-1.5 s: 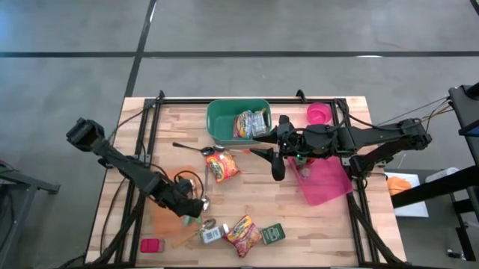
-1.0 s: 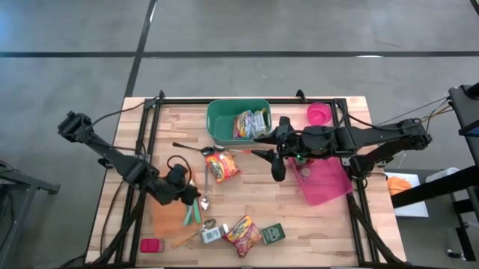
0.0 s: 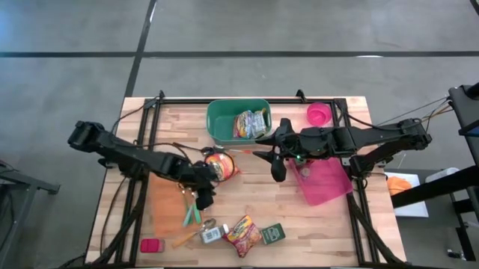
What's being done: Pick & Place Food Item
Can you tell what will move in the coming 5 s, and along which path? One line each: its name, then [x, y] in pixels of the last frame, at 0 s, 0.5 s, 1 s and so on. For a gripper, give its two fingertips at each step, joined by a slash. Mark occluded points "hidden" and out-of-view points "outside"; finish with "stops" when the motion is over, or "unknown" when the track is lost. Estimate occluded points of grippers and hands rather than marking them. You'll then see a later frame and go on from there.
red-orange snack bag: [222, 166] [223, 164] [223, 163] [224, 161] [223, 162] [223, 161] [224, 163] [231, 169] [241, 171] [237, 150] [229, 111]
robot's left gripper: [214, 190]/[215, 195] [221, 178]/[222, 191] [221, 174]/[221, 187] [221, 165]/[221, 175] [220, 170]/[220, 178] [219, 171]/[219, 178] [219, 176]/[219, 176] [228, 178]/[228, 178] [235, 178]/[235, 178] [232, 154]/[232, 154] [226, 113]/[226, 113]

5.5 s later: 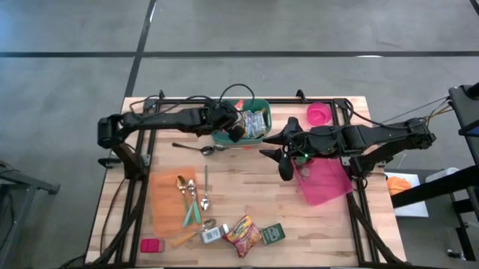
red-orange snack bag: [233, 112] [233, 122] [232, 126] stops
robot's left gripper: [233, 118]/[233, 118] [236, 125]/[236, 125] [234, 130]/[234, 130] [233, 130]/[237, 134] [231, 125]/[239, 131] [232, 128]/[239, 134] [229, 154]/[232, 162] [227, 156]/[231, 165] [225, 158]/[228, 167] stops
robot's right gripper: [260, 151]/[262, 142] [260, 154]/[262, 144] [260, 155]/[262, 146] [260, 155]/[262, 146] [260, 155]/[262, 146] [264, 172]/[263, 161] [283, 199]/[280, 189] [285, 207]/[281, 197] [287, 226]/[275, 208] [290, 233]/[278, 216] [282, 241]/[272, 223]

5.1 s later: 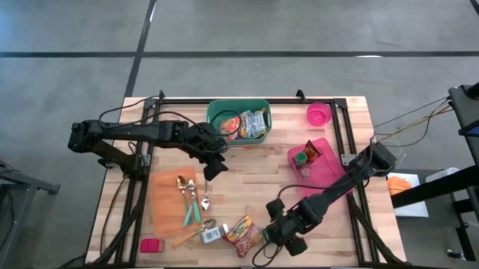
dark green spice tin: [272, 234] [272, 234] [272, 234] [273, 233] [273, 220] [260, 202] [254, 190] [253, 186] [251, 184] [248, 174] [244, 162]
robot's left gripper: [224, 161]/[227, 170] [223, 162]/[226, 171] [222, 163]/[224, 172] [221, 165]/[224, 174] [229, 171]/[231, 178] [235, 176]/[236, 181] [242, 180]/[243, 184] [244, 188]/[246, 191] [245, 187]/[246, 189] [247, 184]/[248, 186] [243, 167]/[242, 170]
robot's right gripper: [281, 242]/[272, 223] [282, 240]/[274, 222] [281, 237]/[276, 224] [282, 236]/[277, 223] [281, 225]/[277, 211] [269, 207]/[264, 192] [262, 193]/[257, 178] [261, 188]/[256, 174] [258, 185]/[253, 171] [258, 187]/[251, 167] [251, 174]/[253, 148]

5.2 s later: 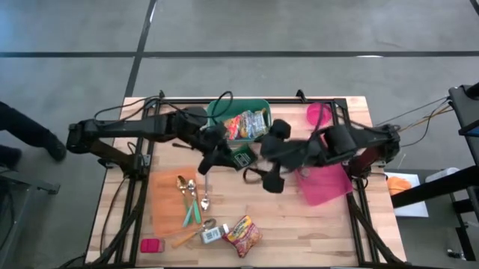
dark green spice tin: [242, 157] [245, 149] [242, 153] [241, 152] [242, 153] [254, 152] [285, 150] [305, 162] [308, 172] [311, 183] [311, 185]
robot's left gripper: [238, 160]/[236, 166] [241, 151]/[240, 159] [241, 155]/[239, 163] [242, 155]/[239, 163] [242, 153]/[240, 162] [239, 147]/[235, 165] [225, 140]/[223, 157] [222, 140]/[221, 157] stops
robot's right gripper: [250, 168]/[255, 142] [247, 166]/[252, 143] [246, 159]/[252, 135] [246, 161]/[250, 141] [248, 156]/[249, 149] [257, 154]/[259, 147] [288, 148]/[291, 143] [312, 158]/[316, 154] [319, 177]/[324, 175] [315, 181]/[320, 179] [314, 182]/[319, 180]

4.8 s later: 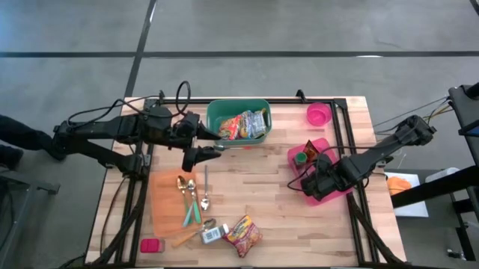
robot's left gripper: [221, 139]/[221, 155] [221, 138]/[221, 155] [221, 138]/[221, 155] [221, 139]/[221, 155] [221, 139]/[221, 155] [218, 138]/[219, 154] [196, 131]/[204, 144] [193, 134]/[199, 147] [190, 141]/[194, 154] [196, 148]/[197, 156] [196, 152]/[197, 156]
robot's right gripper: [315, 181]/[320, 179] [311, 184]/[316, 181] [309, 185]/[315, 182] [307, 186]/[313, 183] [305, 187]/[314, 183] [304, 187]/[316, 181] [298, 179]/[310, 172] [296, 176]/[308, 168] stops

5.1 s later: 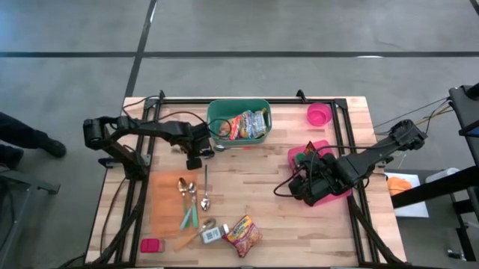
black spoon: [194, 152] [193, 154] [190, 152] [185, 152] [172, 158] [172, 178] [171, 198] [177, 204] stops
robot's left gripper: [196, 153]/[197, 155] [197, 153]/[197, 153] [196, 152]/[196, 152] [192, 149]/[192, 149] [178, 151]/[178, 151] [179, 169]/[179, 169] [177, 187]/[177, 187] [181, 194]/[181, 194] [183, 196]/[183, 196] [182, 196]/[182, 196] [180, 196]/[186, 197]
robot's right gripper: [295, 178]/[306, 169] [295, 178]/[306, 169] [295, 178]/[306, 169] [295, 178]/[306, 168] [295, 178]/[305, 168] [295, 178]/[305, 168] [293, 173]/[303, 162] [290, 166]/[299, 154] [287, 157]/[296, 145] [281, 158]/[289, 146] [279, 155]/[288, 144]

